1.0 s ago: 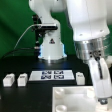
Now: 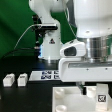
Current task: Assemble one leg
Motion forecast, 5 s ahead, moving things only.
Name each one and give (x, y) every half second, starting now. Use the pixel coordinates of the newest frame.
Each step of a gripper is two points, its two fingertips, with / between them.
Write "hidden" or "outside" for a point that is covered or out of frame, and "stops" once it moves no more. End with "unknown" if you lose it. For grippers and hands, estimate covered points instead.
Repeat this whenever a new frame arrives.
white table leg with marker tags: (102, 97) (100, 96) (101, 96) (102, 97) (102, 97) (102, 97) (100, 97) (99, 97) (101, 97) (100, 96) (99, 97)
white square tabletop with corner sockets: (79, 102) (79, 102) (79, 102) (80, 102) (79, 102) (79, 102) (79, 102) (78, 102) (79, 100) (78, 96) (77, 98)
gripper: (87, 94)/(111, 94) (93, 93)/(105, 94) (97, 91)/(103, 96) (100, 91)/(100, 97) (96, 90)/(107, 100) (89, 92)/(111, 98) (89, 95)/(109, 96) (95, 94)/(105, 97) (103, 94)/(105, 99) (104, 93)/(103, 99) (104, 91)/(103, 103)

